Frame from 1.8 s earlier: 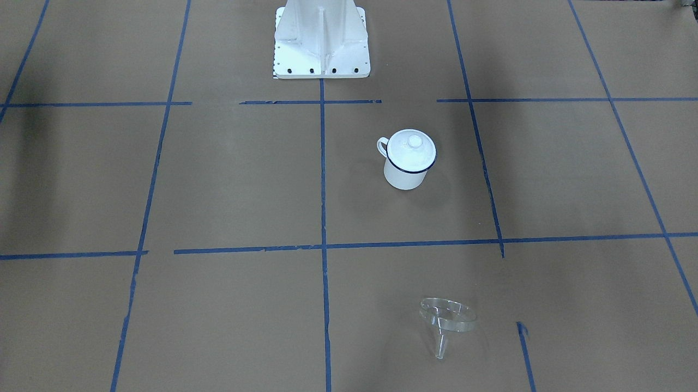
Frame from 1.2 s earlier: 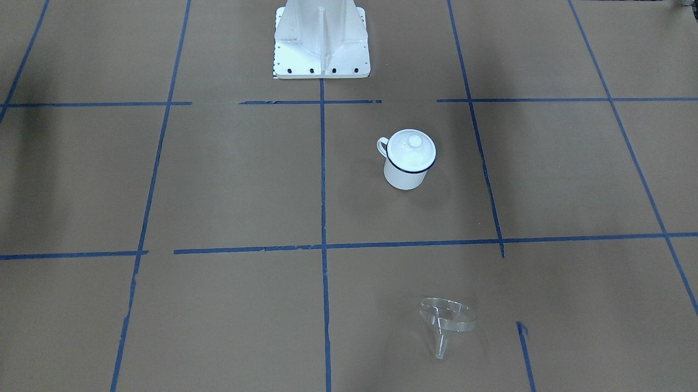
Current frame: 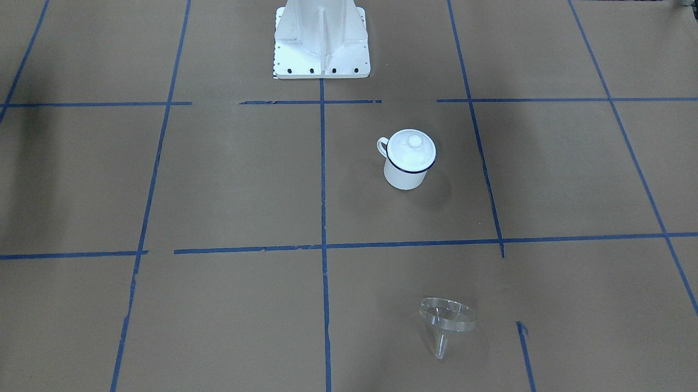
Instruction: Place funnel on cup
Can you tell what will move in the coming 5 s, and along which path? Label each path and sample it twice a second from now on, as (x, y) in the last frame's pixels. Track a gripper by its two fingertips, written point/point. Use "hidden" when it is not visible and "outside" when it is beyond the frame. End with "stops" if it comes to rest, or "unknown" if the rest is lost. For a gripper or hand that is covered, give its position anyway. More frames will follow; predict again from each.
white round lid with knob: (411, 149) (411, 149) (411, 149) (411, 149) (411, 149) (411, 149) (409, 150) (438, 134) (470, 116) (466, 134) (460, 154)
robot's left gripper: outside (616, 145)/(573, 140) (475, 142)/(435, 144) (436, 144)/(398, 151) (433, 144)/(396, 151) (428, 141)/(393, 147) (420, 138)/(406, 140) (437, 117)/(422, 118) (483, 107)/(468, 107) (475, 141)/(461, 142) (469, 147)/(457, 147)

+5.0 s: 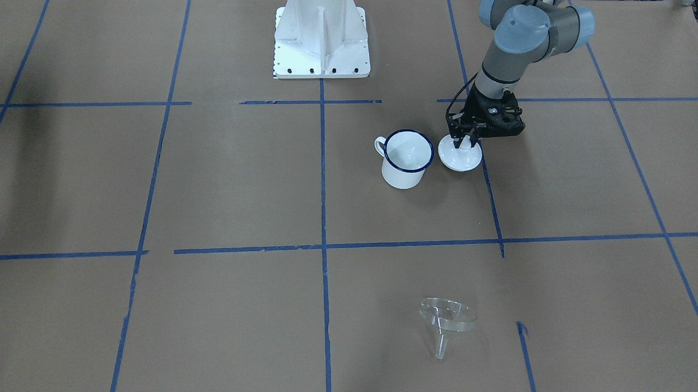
robot's left gripper: (470, 147)/(457, 147) (467, 149)/(455, 150) (472, 148)/(447, 150) (499, 154)/(464, 159) (497, 209)/(476, 222) (467, 286)/(464, 311) (455, 307)/(454, 335) (451, 320)/(450, 331) (451, 328)/(451, 330) (446, 326)/(446, 326) (461, 320)/(461, 336)

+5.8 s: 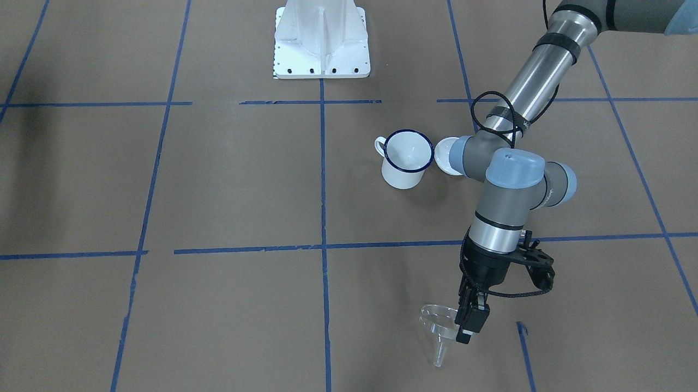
clear funnel: (445, 328) (442, 325) (439, 322) (437, 274) (435, 214) (432, 154) (412, 143) stops
robot's left gripper: (461, 325)/(463, 342) (457, 332)/(458, 344) (449, 337)/(449, 338) (418, 290)/(418, 292) (428, 185)/(427, 186) (424, 148)/(423, 149) (398, 154)/(397, 155) (389, 162)/(388, 163) (399, 154)/(381, 165) (450, 146)/(411, 157) (603, 168)/(557, 165)

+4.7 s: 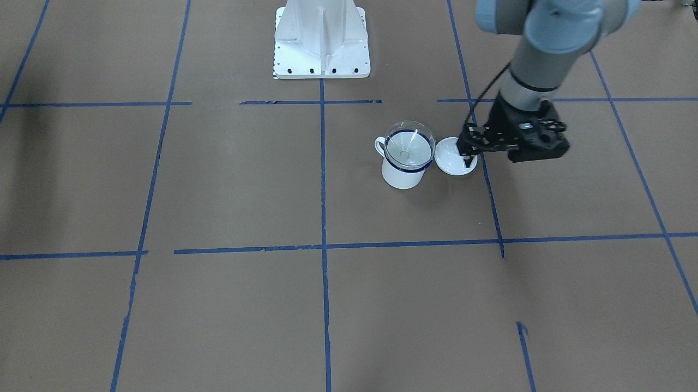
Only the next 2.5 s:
robot's left gripper: (507, 160)/(465, 164) (683, 160)/(634, 154) outside outside outside outside

